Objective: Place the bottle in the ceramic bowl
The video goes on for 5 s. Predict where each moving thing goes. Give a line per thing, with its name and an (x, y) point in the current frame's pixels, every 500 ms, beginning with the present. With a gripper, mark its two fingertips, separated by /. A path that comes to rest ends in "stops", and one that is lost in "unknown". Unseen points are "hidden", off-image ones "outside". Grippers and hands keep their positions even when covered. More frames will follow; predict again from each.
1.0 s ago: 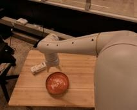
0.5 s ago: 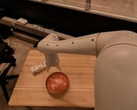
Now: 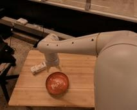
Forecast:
robot's right gripper: (48, 73)/(62, 71) (48, 73)/(62, 71) (48, 73)/(62, 71) (48, 72)/(62, 71) (42, 68)/(55, 66) (39, 65)/(50, 63) (36, 65)/(47, 63) (34, 65)/(45, 63) (34, 66)/(45, 64) (34, 67)/(44, 64) (36, 69)/(46, 66)

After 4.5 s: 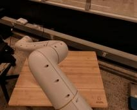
white labeled bottle: hidden hidden hidden (42, 70) (42, 70) (42, 70) (41, 69) (44, 70) (49, 74) (52, 77) (56, 80)
robot's right gripper: (34, 67)/(44, 64) (36, 69)/(46, 66) (39, 70)/(49, 67) (39, 69)/(50, 68) (39, 68)/(49, 68) (41, 69)/(46, 69) (42, 67)/(43, 67) (46, 69)/(47, 69) (50, 71)/(53, 72) (49, 75)/(60, 75) (50, 75)/(64, 76)

